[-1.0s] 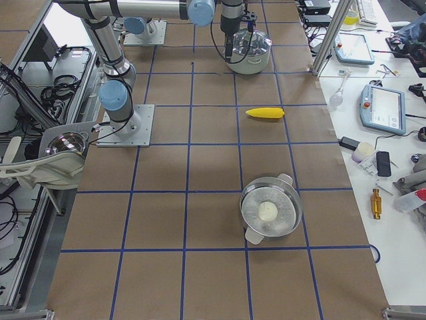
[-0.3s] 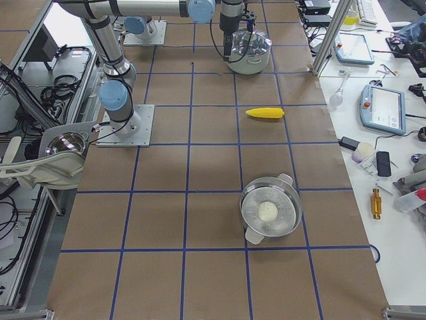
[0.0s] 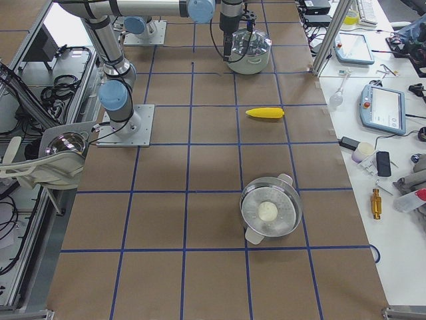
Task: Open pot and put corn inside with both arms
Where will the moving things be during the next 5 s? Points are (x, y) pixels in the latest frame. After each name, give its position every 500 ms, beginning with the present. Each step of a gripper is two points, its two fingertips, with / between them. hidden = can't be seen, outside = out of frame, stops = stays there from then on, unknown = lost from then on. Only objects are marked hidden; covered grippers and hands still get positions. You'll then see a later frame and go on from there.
right gripper: (226, 60)/(226, 55) (226, 60)/(226, 55) (226, 60)/(226, 55) (227, 60)/(227, 55) (228, 61)/(228, 56) (234, 65)/(234, 61) (245, 84)/(245, 79) (257, 103)/(256, 97) (263, 112)/(262, 106) (264, 115)/(264, 109) (266, 117)/(265, 110)
left gripper: outside outside outside outside outside outside outside (252, 31)/(252, 27) (252, 33)/(252, 29) (251, 37)/(251, 33) (250, 39)/(250, 35)

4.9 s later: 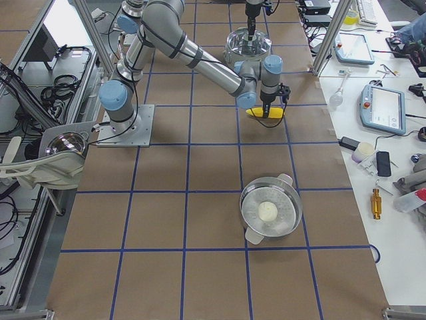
yellow corn cob: (265, 113) (269, 103) (263, 72) (256, 39) (252, 37) (248, 39) (247, 46) (249, 49) stops
glass pot lid: (249, 42) (250, 38) hidden hidden hidden (232, 19) (230, 23) stops
right gripper: (266, 118)/(265, 111) (267, 109)/(267, 103) (262, 78)/(261, 72) (255, 44)/(254, 39) (251, 42)/(251, 37) (248, 43)/(248, 38) (247, 48)/(247, 43) (252, 44)/(251, 39) (252, 43)/(252, 39) (244, 49)/(244, 44) (236, 55)/(236, 50)
left gripper: (250, 40)/(250, 36) (251, 35)/(251, 31) outside outside outside (231, 16)/(231, 12) (230, 20)/(230, 16) outside outside outside outside

